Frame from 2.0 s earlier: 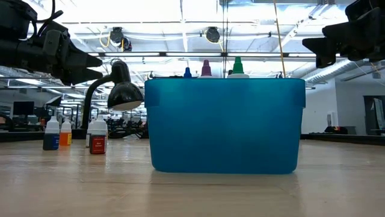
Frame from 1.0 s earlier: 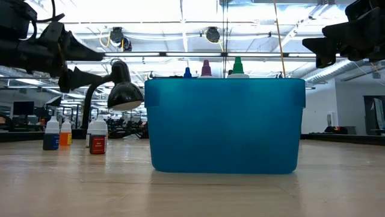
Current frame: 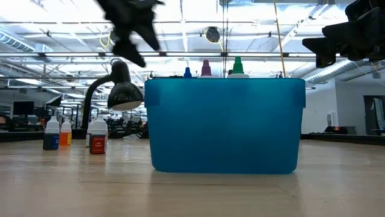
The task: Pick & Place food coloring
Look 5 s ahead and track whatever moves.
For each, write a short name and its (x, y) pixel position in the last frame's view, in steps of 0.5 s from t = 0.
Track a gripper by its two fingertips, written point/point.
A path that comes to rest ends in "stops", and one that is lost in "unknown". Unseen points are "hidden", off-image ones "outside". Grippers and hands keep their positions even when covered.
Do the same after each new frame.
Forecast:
purple food coloring bottle: hidden hidden hidden hidden hidden hidden hidden hidden hidden (146, 52) (159, 36)
robot's left gripper: (148, 70)/(163, 54) (160, 114)/(175, 114) (155, 127)/(172, 128) (151, 145)/(167, 146) (150, 144)/(166, 145) (153, 139)/(168, 140) (153, 139)/(167, 140) (157, 139)/(163, 140) (158, 136)/(161, 135) (156, 75)/(158, 72) (163, 49)/(165, 42)

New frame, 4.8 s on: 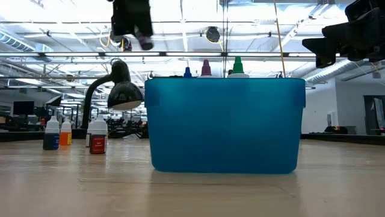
purple food coloring bottle: (142, 37) (183, 34) hidden hidden hidden hidden hidden hidden hidden hidden hidden
robot's left gripper: (155, 46)/(157, 40) (195, 42)/(197, 33) (210, 84)/(210, 81) (202, 133)/(201, 134) (207, 129)/(209, 129) (203, 102)/(206, 96) (134, 37)/(134, 31) (109, 80)/(108, 84) (111, 120)/(107, 126) (120, 80)/(120, 73) (118, 95)/(109, 88)

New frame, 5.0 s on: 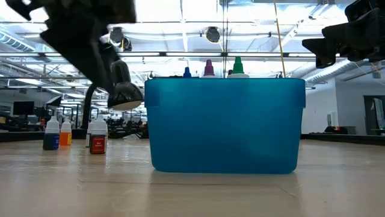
robot's left gripper: (118, 95)/(109, 88) (110, 136)/(98, 141) (110, 139)/(99, 144) (107, 140)/(102, 142) (145, 57)/(143, 54) (185, 75)/(183, 73) (184, 124)/(181, 124) (191, 139)/(188, 140) (193, 131)/(189, 130) (200, 72)/(200, 62) (113, 38)/(112, 34)

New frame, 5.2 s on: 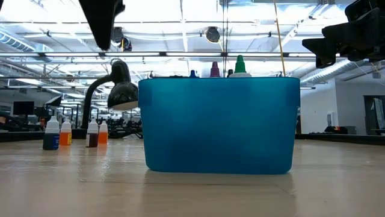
blue food coloring bottle: (52, 134) (52, 134) (52, 134) (51, 134) (49, 135) (47, 135) (44, 135) (73, 99) (121, 44) hidden hidden
robot's left gripper: (100, 50)/(99, 48) (75, 78)/(80, 70) (56, 115)/(68, 108) (65, 136)/(73, 133) (49, 145)/(55, 147) (49, 146)/(54, 147) (46, 146)/(48, 147) (52, 141)/(54, 141) outside (223, 20)/(225, 14) (220, 116)/(221, 114)

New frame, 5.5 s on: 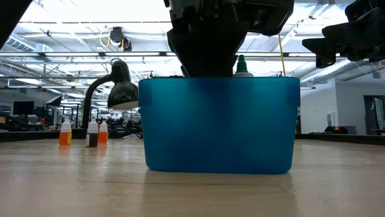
blue food coloring bottle: hidden hidden hidden hidden (209, 158) (200, 157) stops
robot's left gripper: (221, 127)/(224, 125) (215, 134)/(217, 132) (216, 135)/(218, 134) (228, 133)/(235, 130) (219, 96)/(229, 79) (147, 35)/(151, 30) (121, 70)/(127, 66) (96, 125)/(104, 122) (95, 135)/(104, 134) (93, 141)/(100, 142) (90, 138)/(97, 138)

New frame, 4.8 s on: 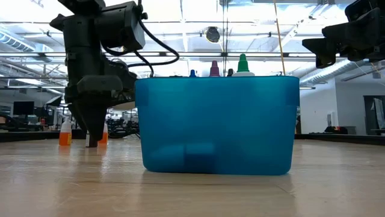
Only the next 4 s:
dark brown food coloring bottle: (92, 134) (92, 134) (92, 134) (117, 103) (178, 40) hidden hidden hidden hidden
robot's left gripper: (92, 141)/(99, 142) (92, 135)/(98, 136) (93, 135)/(97, 136) (115, 117)/(117, 116) (192, 12)/(194, 5) (195, 108)/(196, 107) (198, 129)/(199, 128) (202, 131)/(206, 129) (200, 119)/(209, 112)

